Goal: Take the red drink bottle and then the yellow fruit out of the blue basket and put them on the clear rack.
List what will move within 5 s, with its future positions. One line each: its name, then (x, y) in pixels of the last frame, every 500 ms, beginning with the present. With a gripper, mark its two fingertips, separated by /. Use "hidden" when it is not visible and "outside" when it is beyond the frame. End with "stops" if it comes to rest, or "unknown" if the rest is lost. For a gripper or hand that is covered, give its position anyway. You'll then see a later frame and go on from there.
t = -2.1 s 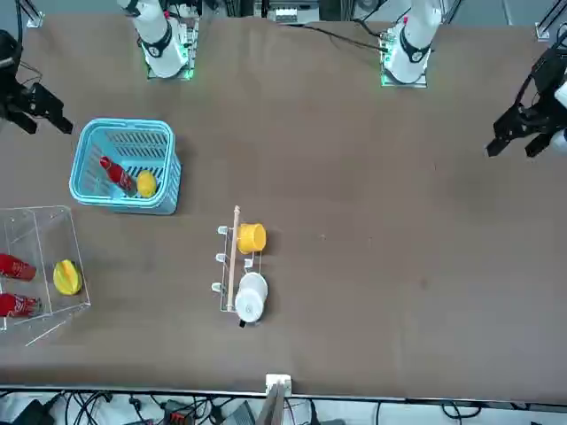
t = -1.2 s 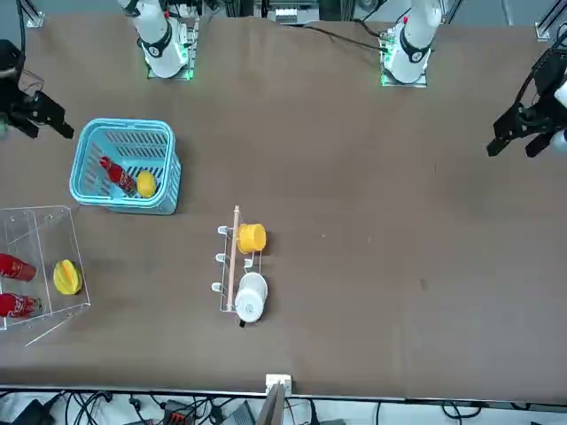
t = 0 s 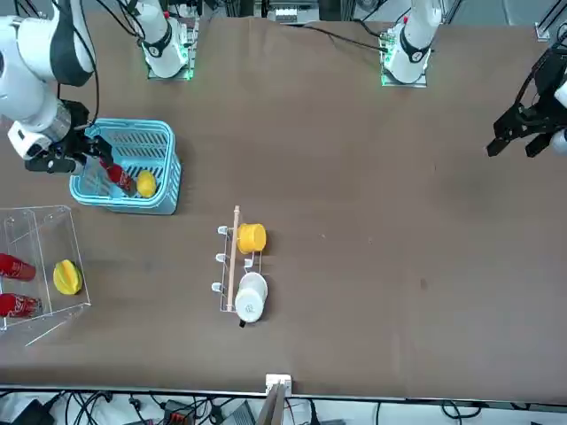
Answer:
red drink bottle: (119, 176) (119, 176) (119, 176) (119, 176) (119, 176) (119, 176) (118, 177) (117, 177) (96, 164) (60, 158) (21, 169)
left gripper: (112, 163)/(83, 165) (116, 164)/(90, 166) (118, 168)/(95, 169) (120, 170)/(98, 170) (118, 169)/(100, 169) (117, 167)/(105, 168) (115, 166)/(105, 168) (112, 166)/(103, 168) (90, 151)/(80, 153) (53, 141)/(41, 143) (17, 140)/(5, 143)

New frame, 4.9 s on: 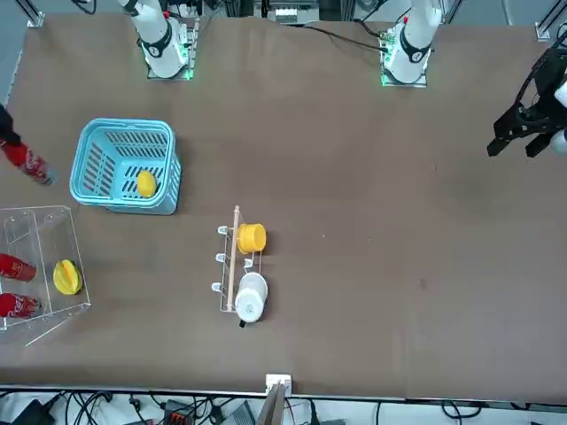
red drink bottle: (27, 160) (5, 196) (4, 220) (3, 217) (3, 219) (3, 222) stops
left gripper: (17, 140)/(5, 143) outside outside outside outside outside outside (3, 171)/(0, 181) (47, 166)/(11, 174) (100, 161)/(71, 165) (127, 161)/(101, 165)

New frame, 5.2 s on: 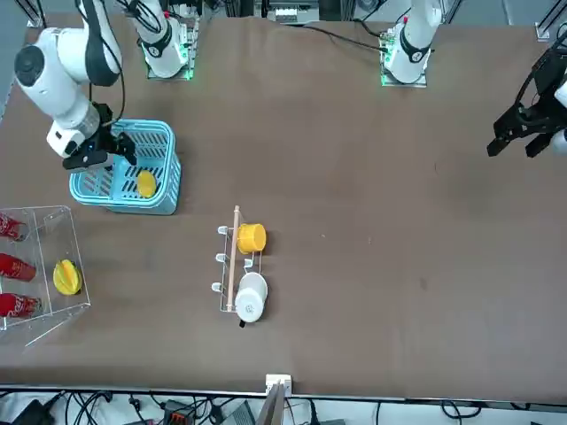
yellow lemon: (146, 183) (146, 183) (146, 183) (146, 183) (146, 183) (146, 183) (146, 185) (146, 187) (134, 168) (92, 151) (74, 177)
left gripper: (136, 163)/(112, 166) (142, 168)/(118, 173) (148, 173)/(125, 179) (153, 177)/(130, 184) (154, 178)/(132, 186) (156, 180)/(133, 187) (156, 183)/(135, 190) (157, 186)/(136, 192) (146, 163)/(123, 170) (105, 143)/(78, 150) (88, 168)/(61, 177)

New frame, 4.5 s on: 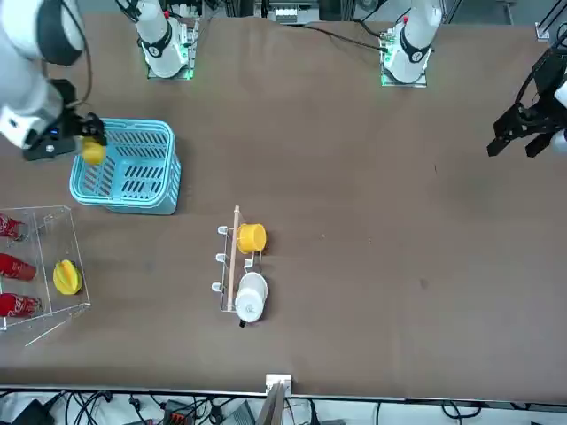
yellow lemon: (92, 151) (74, 177) (57, 203) (54, 223) (59, 230) stops
left gripper: (105, 143)/(78, 150) (88, 168)/(61, 177) (72, 193)/(45, 204) (67, 213)/(43, 225) (71, 222)/(50, 234) (72, 222)/(51, 236) (72, 222)/(51, 237) (72, 221)/(51, 238) (70, 218)/(49, 240) (66, 215)/(43, 239) (62, 209)/(30, 225)

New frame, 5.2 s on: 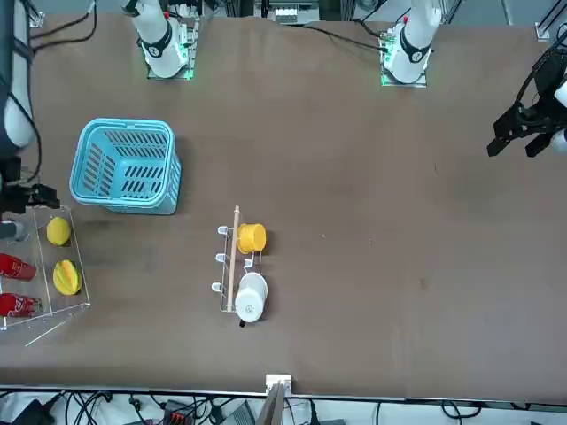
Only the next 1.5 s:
left gripper: (58, 205)/(22, 212) (62, 178)/(26, 183) (66, 151)/(29, 153) (68, 130)/(32, 131)

